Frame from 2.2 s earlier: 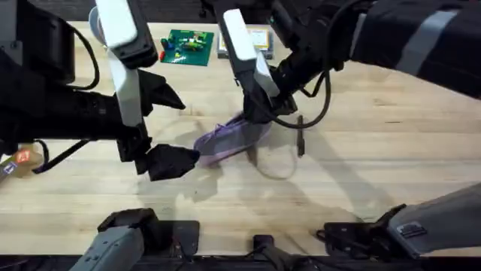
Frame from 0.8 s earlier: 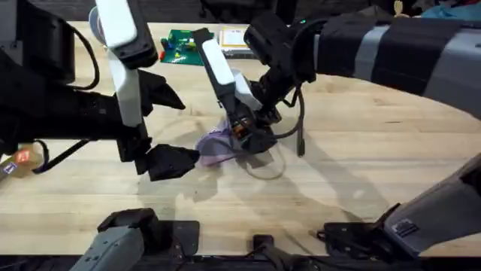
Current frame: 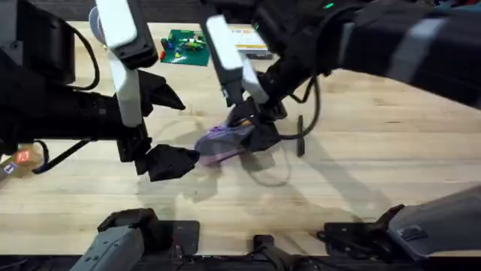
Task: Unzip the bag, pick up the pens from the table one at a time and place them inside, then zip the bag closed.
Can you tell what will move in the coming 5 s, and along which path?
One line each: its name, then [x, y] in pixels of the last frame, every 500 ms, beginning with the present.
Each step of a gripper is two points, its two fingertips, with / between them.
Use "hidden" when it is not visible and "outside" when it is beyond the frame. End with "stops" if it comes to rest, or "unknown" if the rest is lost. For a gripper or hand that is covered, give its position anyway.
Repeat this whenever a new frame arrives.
black pen: [301, 135] [301, 135] [301, 135] [301, 135] [301, 135] [301, 136] [303, 136] [297, 113] [290, 90] [272, 93] hidden
robot's right gripper: [239, 142]/[227, 106] [263, 94]/[276, 55] [290, 75]/[325, 59] [299, 89]/[337, 80] [295, 102]/[330, 106] [288, 113]/[319, 120] [305, 118]/[305, 118] [303, 110]/[303, 110] [295, 65]/[295, 65] [259, 91]/[259, 91] [250, 114]/[250, 114]

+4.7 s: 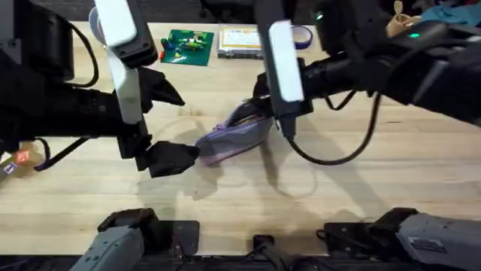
purple mesh pencil bag: [235, 135] [234, 136] [233, 137] [229, 140] stops
black pen: [262, 102] hidden hidden hidden hidden hidden [240, 126] [240, 126] [240, 126] hidden hidden
orange pen: [245, 123] hidden hidden hidden hidden hidden [238, 130] [238, 130] [238, 130] hidden hidden
robot's left gripper: [185, 103]/[201, 144] [185, 103]/[201, 144] [185, 103]/[201, 144] [185, 103]/[201, 144] [185, 103]/[201, 144] [174, 103]/[192, 142] [166, 109]/[183, 148] [175, 113]/[184, 152] [173, 116]/[181, 154] [179, 123]/[182, 157] [176, 121]/[180, 154]
robot's right gripper: [253, 101]/[253, 101] [247, 117]/[247, 117] [236, 130]/[236, 130] [224, 141]/[222, 138] [231, 153]/[211, 121] [225, 135]/[222, 95] [226, 97]/[249, 72] [225, 96]/[250, 76] [212, 105]/[239, 86] [197, 124]/[225, 100] [191, 130]/[217, 107]

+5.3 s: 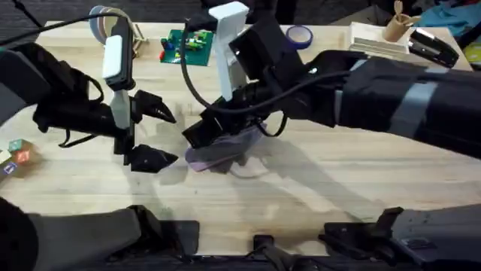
purple mesh pencil bag: [226, 143] [226, 143] [225, 144] [225, 144] [227, 142] [233, 137] [241, 131] [242, 130] [243, 129] [243, 121] [240, 115]
robot's right gripper: [190, 132]/[216, 111] [196, 141]/[220, 122] [197, 149]/[216, 133] [204, 143]/[209, 140] [205, 140]/[207, 138] [218, 121]/[219, 121] [222, 116]/[223, 115] [222, 115]/[224, 115] [222, 114]/[224, 113] [230, 99]/[231, 98] [233, 75]/[234, 74]

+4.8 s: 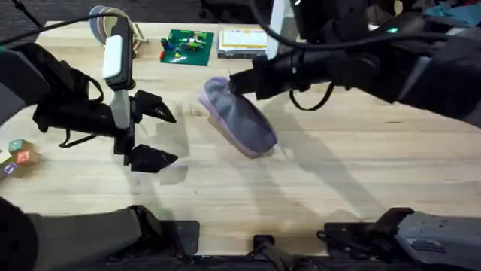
purple mesh pencil bag: [239, 117] [242, 114] [240, 126] [240, 126] [240, 126] [240, 126] [240, 126] [240, 126] [240, 126] [240, 125] [238, 130]
robot's left gripper: [176, 121]/[180, 154] [176, 121]/[180, 154] [176, 121]/[180, 154] [176, 121]/[180, 154] [176, 121]/[180, 154] [176, 121]/[180, 154] [176, 121]/[180, 154] [176, 121]/[180, 154] [176, 121]/[180, 154] [175, 117]/[179, 149] [189, 96]/[194, 131]
robot's right gripper: [233, 84]/[234, 84] [233, 73]/[235, 72] [230, 51]/[233, 49] [220, 83]/[250, 64] [218, 102]/[245, 86] [218, 109]/[244, 95] [219, 110]/[241, 97] [227, 105]/[234, 101] [229, 101]/[229, 100] [229, 92]/[229, 92] [220, 105]/[220, 105]

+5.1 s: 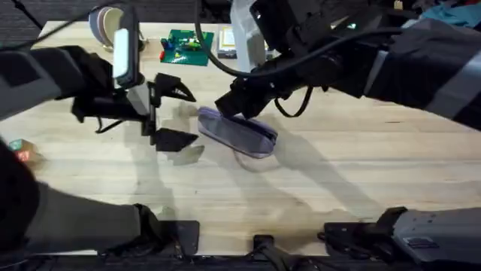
robot's left gripper: [196, 100]/[199, 133] [209, 103]/[211, 128] [211, 114]/[211, 115] stops
robot's right gripper: [220, 105]/[220, 105] [220, 105]/[220, 105] [225, 105]/[225, 105] [269, 113]/[269, 113] [279, 114]/[279, 114] [256, 112]/[291, 97] [242, 100]/[286, 107] [235, 104]/[278, 116] [217, 121]/[259, 129] [218, 123]/[256, 130] [230, 120]/[251, 124]

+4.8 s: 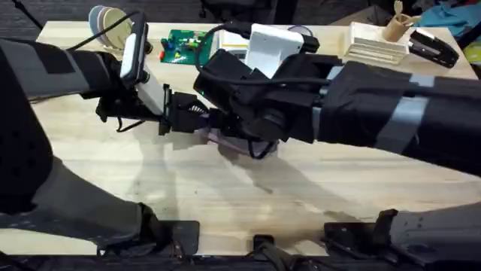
robot's right gripper: [226, 122]/[253, 127] [236, 120]/[246, 122] [240, 120]/[240, 120] [241, 115]/[241, 115] [244, 115]/[244, 115] [256, 114]/[256, 114] [275, 108]/[275, 108] [269, 115]/[275, 116] [238, 126]/[282, 131] [223, 124]/[266, 128] [217, 129]/[258, 132]

